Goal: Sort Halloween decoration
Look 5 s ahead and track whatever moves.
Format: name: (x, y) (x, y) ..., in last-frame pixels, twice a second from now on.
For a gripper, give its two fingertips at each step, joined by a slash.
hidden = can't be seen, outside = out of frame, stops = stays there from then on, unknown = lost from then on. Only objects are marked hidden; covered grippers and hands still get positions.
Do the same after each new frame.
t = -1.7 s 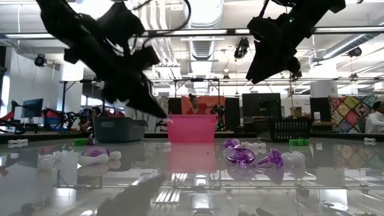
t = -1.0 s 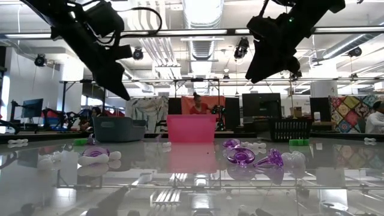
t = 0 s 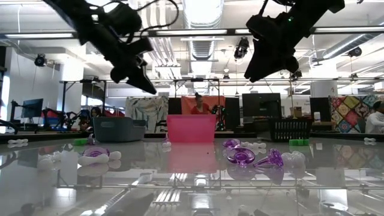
robot's left gripper: (155, 93)/(155, 93) (158, 112)/(158, 112) (161, 120)/(160, 120) (164, 126)/(163, 127) (167, 130)/(166, 131) stops

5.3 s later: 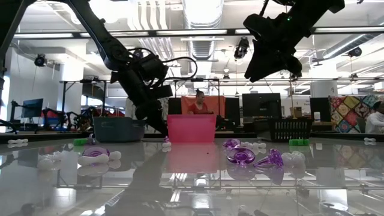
purple plastic ring: (166, 139) (166, 139) (166, 130) (161, 120) (139, 108) hidden hidden hidden hidden hidden hidden
green plastic toy: (299, 142) (299, 142) (299, 142) (299, 142) (299, 142) (299, 142) (299, 142) (298, 142) (298, 142) (269, 121) (233, 94)
robot's left gripper: (167, 133)/(167, 134) (167, 133)/(167, 133) (167, 130)/(167, 130) (163, 115)/(163, 115) (139, 102)/(139, 102) (127, 103)/(128, 103) (139, 86)/(140, 85) (147, 53)/(148, 50) (145, 57)/(146, 55) (149, 64)/(150, 61) (150, 59)/(151, 56)
robot's right gripper: (247, 79)/(251, 82) (247, 79)/(251, 82) (247, 79)/(251, 82) (247, 79)/(251, 82) (247, 79)/(251, 82) (248, 77)/(252, 80) (268, 88)/(272, 92) (301, 117)/(298, 117) (311, 145)/(303, 141) (306, 145)/(306, 145) (268, 110)/(267, 110)

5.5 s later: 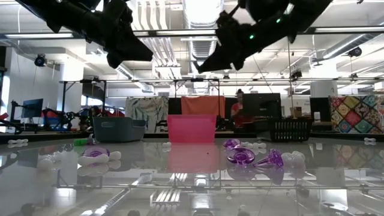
green plastic toy: (197, 67) (196, 86) hidden hidden hidden hidden hidden hidden hidden hidden hidden
robot's left gripper: (151, 58)/(152, 55) (151, 58)/(152, 55) (152, 62)/(152, 60) (145, 88)/(145, 87) (155, 111)/(156, 110) (169, 134)/(171, 135) (163, 138)/(168, 141) (163, 140)/(165, 141) (163, 137)/(169, 139) (167, 146)/(172, 148) (169, 138)/(169, 138)
robot's right gripper: (198, 72)/(198, 73) (197, 92)/(198, 93) (197, 86)/(199, 87) (211, 77)/(213, 79) (225, 73)/(226, 75) (226, 79)/(227, 81) (226, 79)/(227, 82) (226, 83)/(227, 85) stops

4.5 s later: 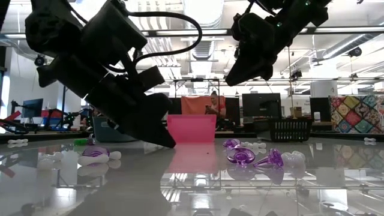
robot's left gripper: (167, 146)/(172, 148) (169, 138)/(169, 138) (180, 38)/(180, 38) outside outside outside outside outside outside stops
robot's right gripper: (227, 83)/(229, 86) (228, 83)/(229, 85) (214, 53)/(214, 55) outside outside outside outside outside outside (171, 1)/outside outside

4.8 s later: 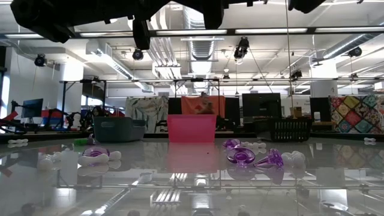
robot's left gripper: outside outside outside (179, 5)/outside (166, 7)/outside (165, 13)/outside (166, 13)/(166, 0) (162, 41)/(162, 30) (113, 102)/(115, 98) (99, 122)/(102, 124) (93, 132)/(96, 136)
robot's right gripper: outside outside (174, 1)/outside (179, 6)/(182, 2) (210, 39)/(212, 35) (258, 108)/(260, 106) (265, 118)/(268, 117) (249, 106)/(253, 105) (228, 82)/(230, 83) stops

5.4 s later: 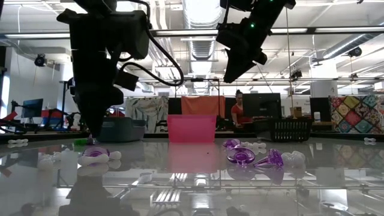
purple plastic ring: (91, 140) (91, 140) (91, 140) (94, 135) (113, 104) (125, 85) hidden hidden hidden hidden hidden
robot's left gripper: (94, 132)/(96, 136) (91, 135)/(92, 138) (91, 135)/(92, 138) (93, 135)/(93, 135) (117, 93)/(117, 93) (120, 96)/(120, 96) (117, 110)/(118, 111) (131, 96)/(133, 97) (154, 75)/(155, 75) (159, 69)/(161, 70) (167, 62)/(168, 63)
robot's right gripper: (227, 83)/(229, 83) (227, 83)/(229, 83) (227, 83)/(229, 83) (227, 83)/(229, 83) (227, 83)/(229, 83) (227, 83)/(229, 83) (227, 83)/(229, 84) (226, 79)/(228, 80) (255, 65)/(257, 69) outside outside

